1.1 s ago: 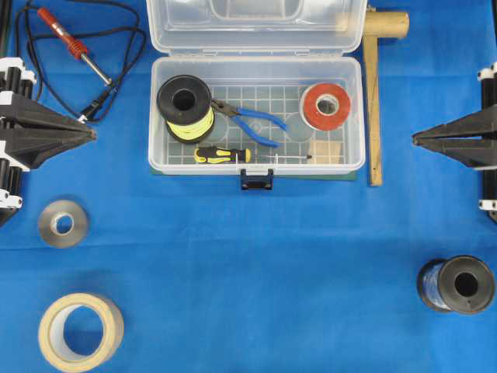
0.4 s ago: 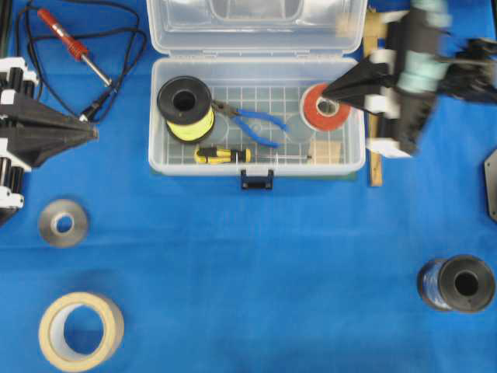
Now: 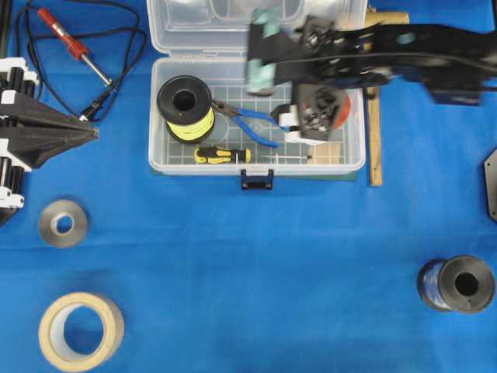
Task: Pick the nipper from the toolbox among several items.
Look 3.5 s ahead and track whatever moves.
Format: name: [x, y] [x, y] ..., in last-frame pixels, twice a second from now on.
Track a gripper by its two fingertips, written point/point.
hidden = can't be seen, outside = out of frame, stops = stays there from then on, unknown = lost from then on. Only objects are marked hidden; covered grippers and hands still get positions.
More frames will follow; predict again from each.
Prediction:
blue-handled nipper: [250, 122] [250, 122] [249, 119] [251, 84] [253, 176] [254, 240] [255, 249] [255, 249]
robot's right gripper: [269, 115]/[277, 76] [259, 126]/[266, 94] [257, 114]/[259, 104] [265, 78]/[268, 66] [279, 168]/[280, 154] [269, 246]/[270, 234] [271, 249]/[273, 230] [281, 241]/[284, 188]

